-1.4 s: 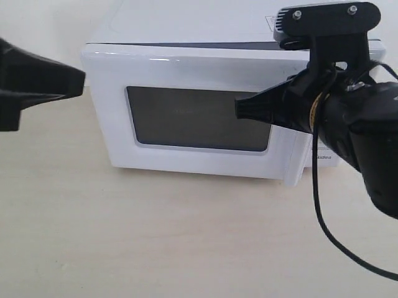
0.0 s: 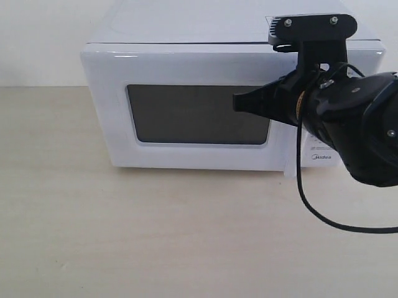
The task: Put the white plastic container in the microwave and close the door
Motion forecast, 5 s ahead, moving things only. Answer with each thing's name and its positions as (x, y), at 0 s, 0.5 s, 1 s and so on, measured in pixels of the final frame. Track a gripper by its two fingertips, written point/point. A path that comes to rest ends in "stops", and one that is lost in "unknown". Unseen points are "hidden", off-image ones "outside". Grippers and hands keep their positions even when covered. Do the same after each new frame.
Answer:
robot's right gripper: (281, 90)/(282, 90) (286, 84)/(286, 84) (279, 86)/(279, 86) (306, 90)/(306, 90) (307, 91)/(307, 91) (324, 70)/(324, 70) outside outside outside outside outside

